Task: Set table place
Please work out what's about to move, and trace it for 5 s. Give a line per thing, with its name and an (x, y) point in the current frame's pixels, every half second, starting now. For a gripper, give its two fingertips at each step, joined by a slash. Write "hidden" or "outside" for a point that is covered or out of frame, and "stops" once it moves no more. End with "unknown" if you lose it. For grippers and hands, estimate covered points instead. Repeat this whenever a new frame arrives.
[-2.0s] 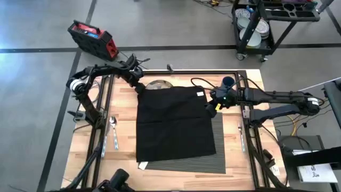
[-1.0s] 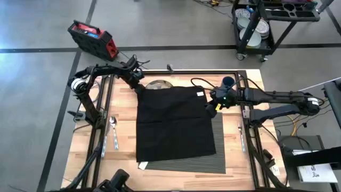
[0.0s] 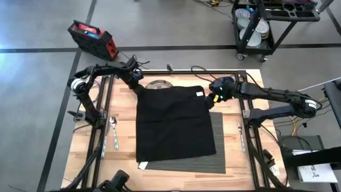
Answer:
right gripper: (203, 104)/(207, 108) (200, 98)/(204, 102) (197, 92)/(201, 95) (194, 87)/(199, 90) (193, 87)/(198, 90) (194, 87)/(198, 90) (194, 87)/(197, 89) (194, 88)/(197, 89) (195, 88)/(197, 90) (195, 87)/(197, 88) (195, 85)/(197, 86)

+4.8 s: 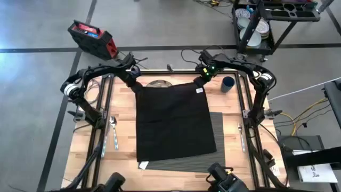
black cloth napkin: (174, 123) (174, 122) (174, 122) (174, 122) (175, 124) (176, 130) (176, 131) (176, 132) (176, 133) (177, 135) (177, 137)
left gripper: (141, 92)/(140, 93) (140, 92)/(139, 93) (141, 94)/(140, 95) (141, 97)/(139, 98) (141, 104)/(139, 105) (140, 114)/(139, 115) (139, 117)/(137, 118) (137, 121)/(135, 122) (136, 125)/(134, 127) (136, 131)/(135, 132) (137, 137)/(135, 138)
right gripper: (195, 85)/(197, 86) (196, 84)/(198, 85) (198, 83)/(199, 84) (198, 86)/(200, 87) (204, 93)/(205, 94) (208, 105)/(210, 106) (209, 107)/(211, 108) (210, 109)/(212, 111) (211, 113)/(213, 114) (212, 118)/(213, 119) (212, 122)/(213, 124)

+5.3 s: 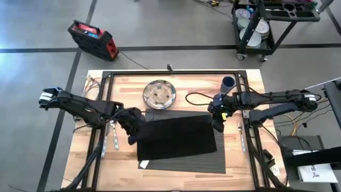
left gripper: (137, 140)/(135, 141) (138, 144)/(136, 145) (138, 147)/(137, 148) (138, 150)/(137, 151) (138, 153)/(136, 154) (137, 154)/(135, 155) (140, 154)/(136, 156) (159, 115)/(152, 111) (162, 121)/(157, 120) (157, 125)/(152, 125) (151, 124)/(145, 125)
right gripper: (212, 125)/(214, 126) (213, 132)/(215, 133) (214, 136)/(215, 137) (215, 137)/(217, 138) (219, 143)/(220, 144) (222, 151)/(223, 152) (217, 149)/(221, 151) (196, 119)/(200, 115) (197, 121)/(200, 123) (199, 128)/(202, 132) (199, 134)/(203, 139)

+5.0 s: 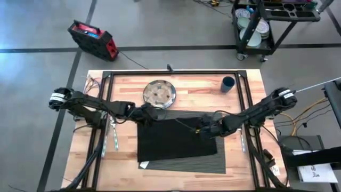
black cloth napkin: (177, 139) (177, 139) (177, 139) (177, 139) (177, 139) (177, 139) (176, 137) (175, 134) stops
left gripper: (151, 124)/(145, 125) (149, 124)/(143, 126) (144, 123)/(138, 126) (142, 123)/(137, 126) (142, 123)/(138, 126) (141, 124)/(139, 126) (142, 121)/(140, 123) (145, 115)/(143, 116) (149, 112)/(148, 113) (152, 113)/(150, 114) (155, 111)/(153, 112)

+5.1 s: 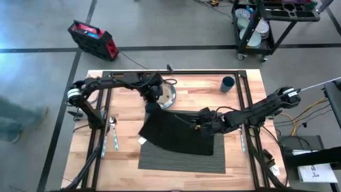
black cloth napkin: (177, 132) (175, 127) (174, 123) (175, 121) stops
left gripper: (156, 111)/(154, 112) (151, 106)/(150, 107) (151, 101)/(150, 102) (154, 97)/(152, 98) (155, 95)/(152, 97) (156, 102)/(151, 104) (159, 122)/(152, 124) (159, 124)/(152, 126) (159, 125)/(152, 126) (153, 114)/(147, 116) (149, 104)/(144, 107)

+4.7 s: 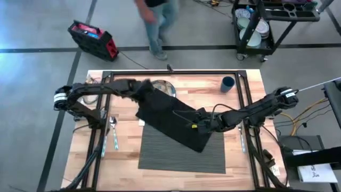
left gripper: (150, 107)/(145, 109) (148, 102)/(143, 105) (146, 98)/(141, 101) (143, 94)/(139, 97) (143, 99)/(139, 102) (144, 102)/(140, 105) (145, 103)/(141, 106) (145, 104)/(143, 106) (145, 105)/(143, 106) (145, 105)/(144, 106) (148, 104)/(147, 105)

